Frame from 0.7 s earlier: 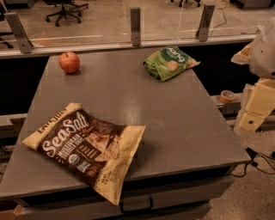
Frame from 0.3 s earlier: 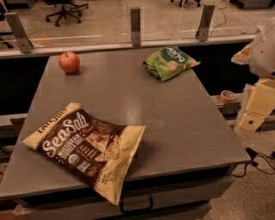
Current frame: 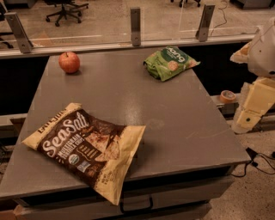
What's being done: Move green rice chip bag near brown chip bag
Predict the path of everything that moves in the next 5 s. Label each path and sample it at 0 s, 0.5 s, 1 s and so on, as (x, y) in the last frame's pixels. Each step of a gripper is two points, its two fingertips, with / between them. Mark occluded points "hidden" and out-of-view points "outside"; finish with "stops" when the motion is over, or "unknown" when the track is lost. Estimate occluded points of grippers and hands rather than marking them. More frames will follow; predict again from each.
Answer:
green rice chip bag: (169, 63) (169, 63) (169, 63) (169, 63) (169, 63) (169, 63) (169, 63) (168, 63) (166, 63) (165, 54) (164, 28)
robot gripper: (237, 130)/(231, 59) (211, 105)/(212, 49) (196, 92)/(201, 44) (185, 86)/(193, 41) (170, 82)/(183, 39) (154, 77)/(171, 38) (145, 73)/(165, 43) (143, 71)/(160, 50) (146, 69)/(157, 56) (149, 61)/(156, 51) (150, 39)/(159, 23)

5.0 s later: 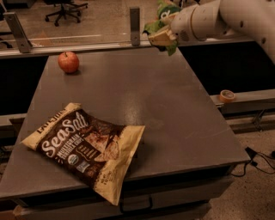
green rice chip bag: (164, 28) (152, 36) (140, 44) (129, 56) (127, 74) (124, 86) (118, 95) (113, 101) (114, 104) (115, 107) (115, 107)
robot gripper: (150, 39)/(159, 23) (142, 46)/(148, 31) (133, 52)/(136, 39) (125, 63)/(126, 51) (125, 79)/(125, 68) (125, 92)/(123, 82) (121, 102)/(118, 91) (116, 107)/(112, 95) (117, 111)/(111, 93) (128, 117)/(115, 79) (155, 105)/(145, 42)

